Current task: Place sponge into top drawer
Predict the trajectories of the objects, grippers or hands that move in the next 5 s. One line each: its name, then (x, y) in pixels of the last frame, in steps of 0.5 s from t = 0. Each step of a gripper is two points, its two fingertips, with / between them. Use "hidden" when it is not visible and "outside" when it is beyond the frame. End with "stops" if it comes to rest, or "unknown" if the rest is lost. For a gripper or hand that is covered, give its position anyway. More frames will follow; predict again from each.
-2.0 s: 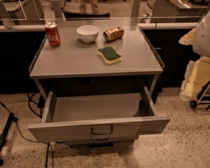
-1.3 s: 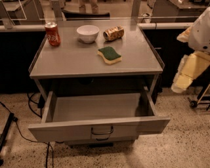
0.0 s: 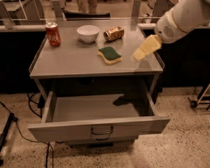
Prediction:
robot gripper with yellow fingers: (132, 60)/(144, 44) (129, 58)/(140, 44) (122, 58)/(134, 44) (115, 59)/(127, 44) (110, 60)/(122, 46) (106, 60)/(117, 47) (103, 61)/(115, 48) (101, 61)/(113, 48) (100, 64)/(112, 51) (100, 64)/(111, 52) (101, 64)/(111, 52)

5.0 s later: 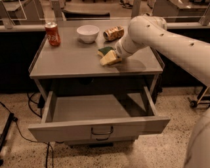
green and yellow sponge: (110, 55) (110, 55) (110, 54) (111, 54) (113, 53) (114, 54) (115, 54) (115, 59) (122, 69) (125, 83) (122, 96)
robot gripper with yellow fingers: (101, 64)/(111, 52) (104, 62)/(111, 53) (105, 61)/(111, 53) (107, 61)/(113, 53) (110, 60)/(115, 52) (112, 60)/(117, 52) (114, 60)/(119, 52) (116, 67)/(122, 56) (125, 79)/(130, 63) (129, 93)/(131, 75) (125, 105)/(126, 88)

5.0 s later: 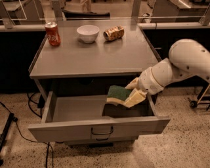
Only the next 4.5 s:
green and yellow sponge: (122, 96) (121, 97) (117, 100) (112, 101) (108, 102) (105, 106) stops
robot gripper with yellow fingers: (125, 105)/(126, 88) (124, 106)/(124, 89) (121, 109)/(121, 92) (115, 110)/(115, 93) (111, 111)/(111, 94) (108, 114)/(108, 98) (107, 115)/(107, 100) (107, 116)/(107, 100) (106, 116)/(107, 98) (106, 116)/(107, 97)

